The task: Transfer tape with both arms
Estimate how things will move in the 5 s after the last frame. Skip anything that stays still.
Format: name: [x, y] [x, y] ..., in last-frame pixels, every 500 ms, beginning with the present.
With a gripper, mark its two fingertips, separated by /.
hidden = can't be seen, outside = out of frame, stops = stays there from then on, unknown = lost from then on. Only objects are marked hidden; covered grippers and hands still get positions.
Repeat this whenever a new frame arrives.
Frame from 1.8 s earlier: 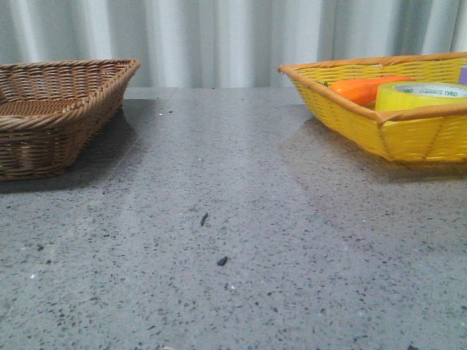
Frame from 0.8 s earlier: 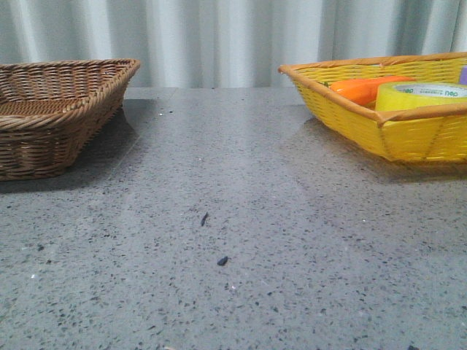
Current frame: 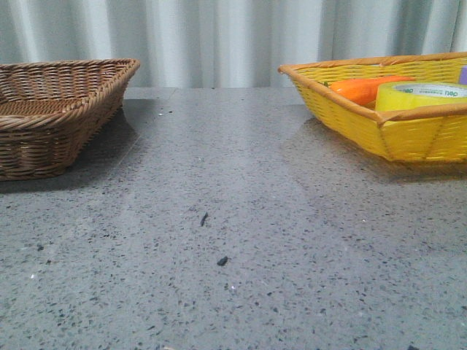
yellow tape roll: [425, 108] [425, 108] [425, 108] [425, 108] [425, 108] [425, 108] [426, 108] [424, 78] [329, 39] [250, 96] [242, 127]
right gripper: outside outside outside outside outside outside [392, 62]/[444, 65] [381, 71]/[411, 65] outside [200, 83]/[221, 76] outside

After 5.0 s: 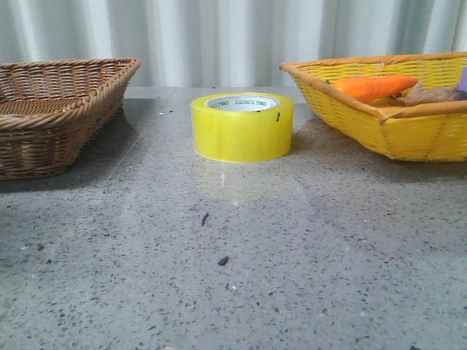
yellow tape roll: [242, 127] [242, 127] [242, 127] [242, 127] [239, 129] hidden hidden hidden [4, 109] stops
left gripper: outside outside [193, 71]/[241, 63] [186, 102]/[235, 98] [194, 113]/[222, 114] outside outside outside outside outside outside

